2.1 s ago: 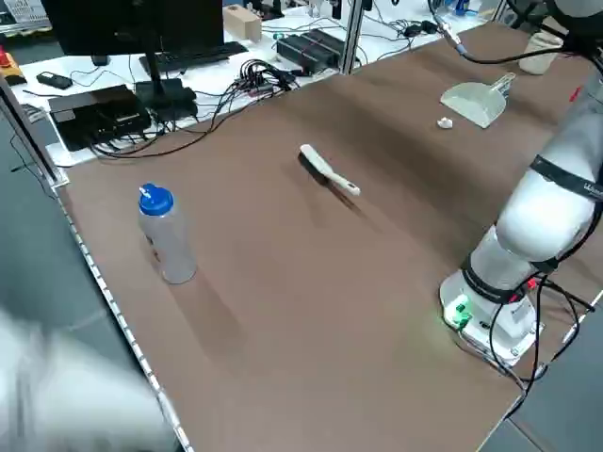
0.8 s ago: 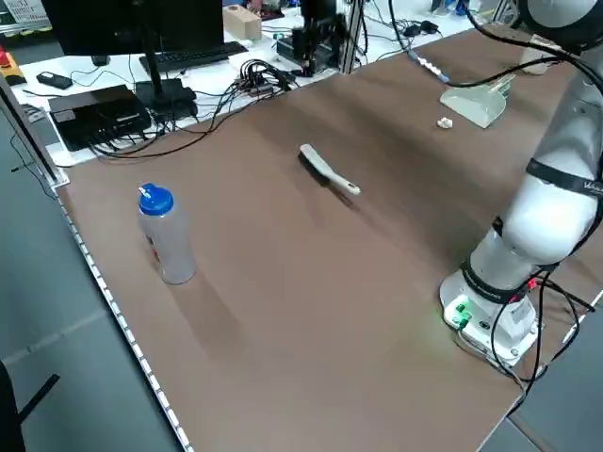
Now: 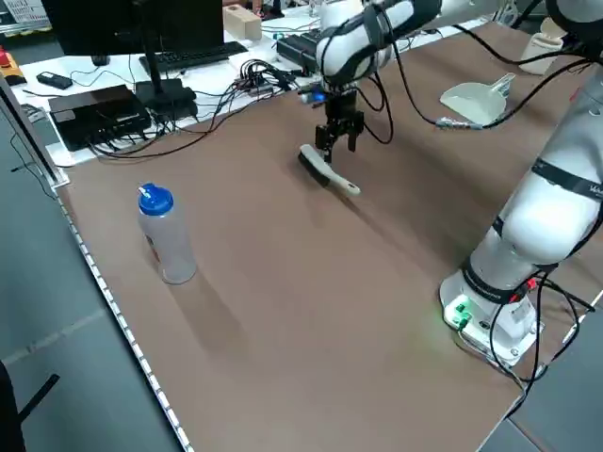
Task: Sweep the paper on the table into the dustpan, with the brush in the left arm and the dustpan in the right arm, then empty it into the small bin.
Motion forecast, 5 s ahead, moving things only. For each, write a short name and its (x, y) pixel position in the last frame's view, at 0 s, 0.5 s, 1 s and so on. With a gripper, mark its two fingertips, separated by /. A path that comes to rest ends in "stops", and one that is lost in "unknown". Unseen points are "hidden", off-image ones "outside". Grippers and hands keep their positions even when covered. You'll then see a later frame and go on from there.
white hand brush with black bristles: (327, 170) (327, 170) (327, 170) (327, 170) (327, 170) (321, 163) (316, 154) (316, 137) (316, 124) stops
robot's left gripper: (352, 151)/(330, 162) (354, 167)/(334, 179) (353, 177)/(333, 187) (350, 182)/(336, 190) (349, 185)/(339, 190) (346, 183)/(340, 186) (342, 168)/(335, 171) (339, 142)/(332, 145) (341, 134)/(334, 137) stops
robot's right gripper: outside outside outside outside outside outside (525, 31)/(538, 44) (510, 57)/(527, 68) (497, 70)/(515, 80) (496, 75)/(512, 85) (499, 81)/(506, 85)

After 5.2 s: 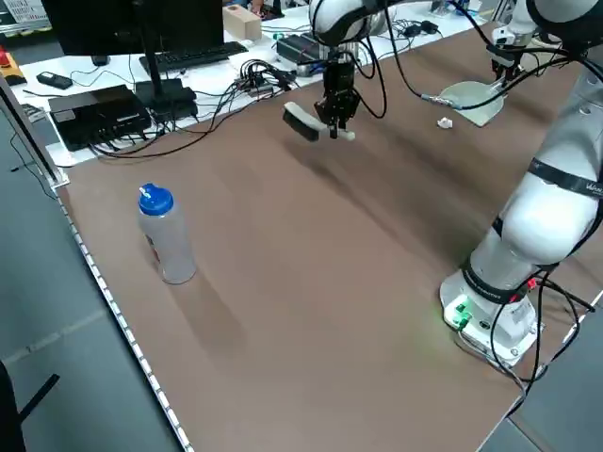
white hand brush with black bristles: (317, 122) (351, 122) (386, 121) (420, 121) (436, 124) (452, 128) (462, 128) (462, 124) (463, 120) (430, 106) (365, 110)
pale green dustpan: (475, 100) (473, 102) (471, 104) (469, 105) (466, 107) (462, 108) (460, 109) (459, 109) (459, 108) (462, 107) (465, 91)
robot's left gripper: (342, 134)/(335, 136) (357, 130)/(350, 132) (403, 122)/(397, 124) (445, 129)/(439, 131) (474, 130)/(469, 133) (480, 139)/(476, 141) (492, 139)/(488, 141) (498, 134)/(494, 136) (490, 127)/(486, 130) (456, 114)/(452, 116) (399, 106)/(394, 109)
robot's right gripper: (500, 81)/(506, 84) (497, 73)/(504, 77) (498, 72)/(504, 76) (494, 81)/(500, 85) (488, 85)/(494, 88) (486, 87)/(492, 91) (486, 87)/(492, 91) (487, 87)/(493, 91) (486, 87)/(493, 90) (483, 84)/(489, 88) (483, 80)/(489, 83)

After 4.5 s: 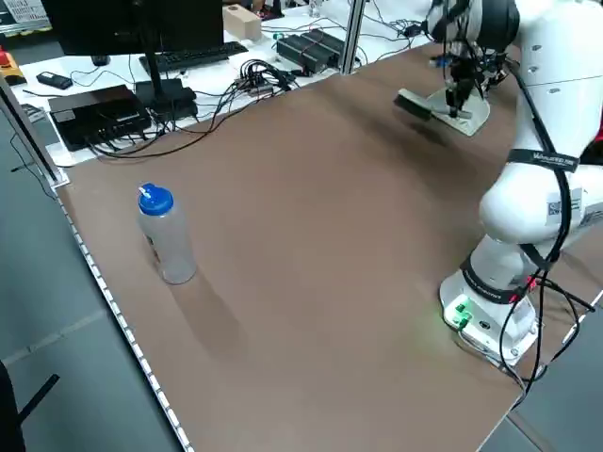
white hand brush with black bristles: (430, 106) (365, 110) (314, 116) (315, 128) (317, 141) (318, 152) (319, 155) stops
pale green dustpan: (462, 107) (465, 91) (467, 78) hidden hidden hidden hidden hidden hidden hidden hidden
robot's left gripper: (456, 114)/(452, 116) (399, 106)/(394, 109) (332, 129)/(325, 132) (333, 149)/(327, 153) (339, 161)/(333, 165) (343, 165)/(337, 168) (344, 166)/(337, 170) stops
robot's right gripper: (483, 84)/(489, 88) (483, 80)/(489, 83) (494, 56)/(500, 59) (513, 23)/(518, 27) outside/(536, 2) (539, 3)/(537, 4) (540, 3)/(535, 3) (542, 5)/(535, 4) (548, 10)/(541, 6) (553, 7)/(547, 2) (555, 9)/(550, 4)

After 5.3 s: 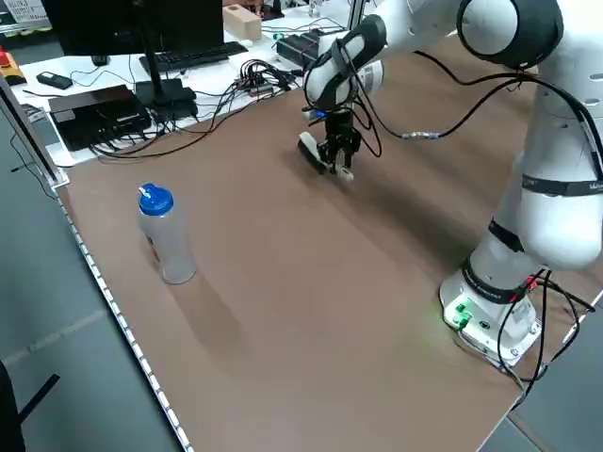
pale green dustpan: hidden hidden hidden hidden hidden hidden hidden hidden hidden (488, 37) (482, 57)
robot's left gripper: (348, 165)/(334, 171) (347, 150)/(323, 160) (335, 94)/(309, 101) (333, 55)/(306, 60) (345, 37)/(319, 42) (355, 23)/(329, 29) (371, 7)/(344, 14) (379, 5)/(353, 12) outside/(352, 8) outside/(352, 7) (374, 4)/(350, 12)
robot's right gripper: (557, 11)/(553, 5) (566, 11)/(562, 5) (570, 8)/(565, 2) (568, 1)/outside outside outside outside (546, 6)/(543, 3) (535, 19)/(536, 19) (524, 34)/(527, 36) (513, 46)/(518, 49)

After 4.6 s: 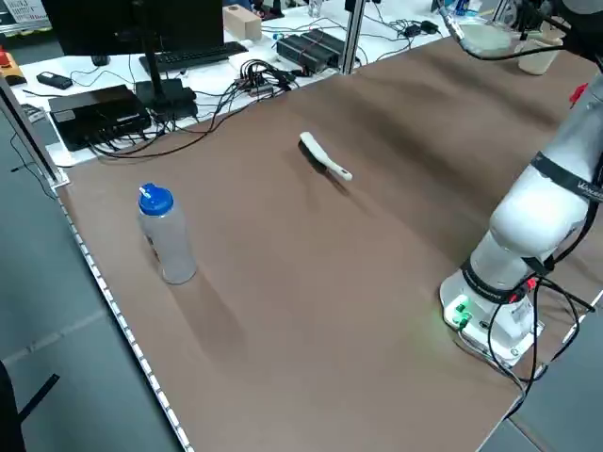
pale green dustpan: (488, 37) (481, 62) (473, 87) (474, 93) (475, 99) (476, 104) stops
robot's left gripper: outside/(352, 7) (374, 4)/(349, 12) (376, 4)/(352, 11) (375, 8)/(351, 16) (373, 9)/(349, 17) (366, 12)/(342, 21) (359, 13)/(333, 21) (355, 11)/(328, 20) (357, 11)/(330, 19) (361, 9)/(334, 17) (367, 3)/(340, 10)
robot's right gripper: (521, 35)/(525, 38) (510, 50)/(515, 54) (498, 67)/(504, 70) (497, 78)/(503, 81) (496, 81)/(503, 85) (493, 76)/(508, 83) (504, 26)/(520, 39) outside outside outside outside

